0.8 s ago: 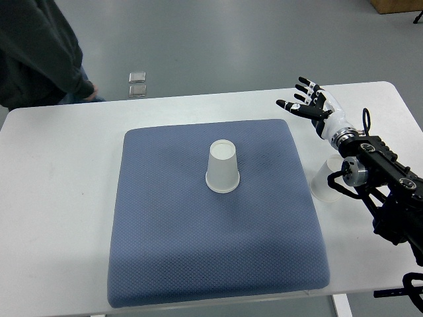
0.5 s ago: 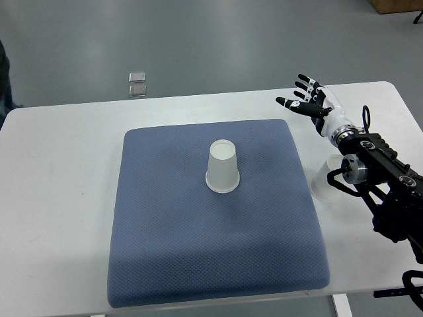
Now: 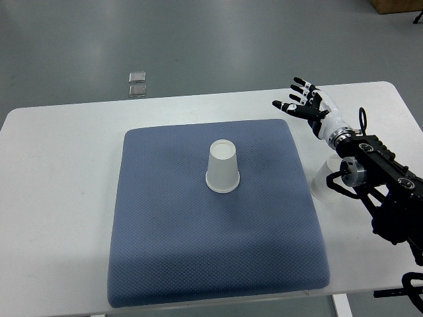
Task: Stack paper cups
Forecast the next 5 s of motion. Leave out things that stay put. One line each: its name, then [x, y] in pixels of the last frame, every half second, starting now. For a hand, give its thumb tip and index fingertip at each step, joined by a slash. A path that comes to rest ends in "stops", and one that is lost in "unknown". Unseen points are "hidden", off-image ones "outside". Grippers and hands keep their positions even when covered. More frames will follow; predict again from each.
white paper cup: [330, 178] [330, 178] [330, 178] [330, 178] [330, 178] [330, 178] [330, 178] [330, 178] [331, 178] [334, 106] [289, 92]
five-fingered robot hand: [273, 103]/[295, 79] [276, 99]/[297, 75] [303, 115]/[314, 78] [330, 144]/[323, 100] [349, 177]/[325, 133] [351, 187]/[325, 147] [348, 186]/[325, 156] [344, 185]/[322, 158] [342, 180]/[324, 157] [346, 109]/[329, 82] [303, 93]/[282, 67]

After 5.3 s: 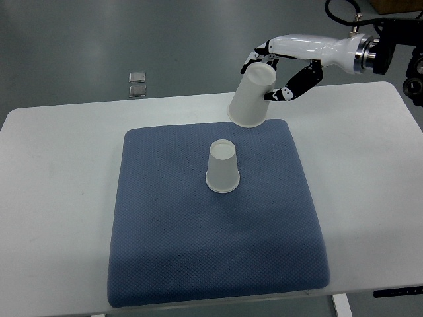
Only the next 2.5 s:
white paper cup: [252, 96] [219, 130] [223, 137] [224, 139] [223, 164] [223, 164]
five-fingered robot hand: [265, 97]/[241, 72] [230, 129]/[204, 109] [233, 136]/[207, 117] [235, 139]/[209, 120] [248, 145]/[206, 110] [285, 118]/[272, 78]

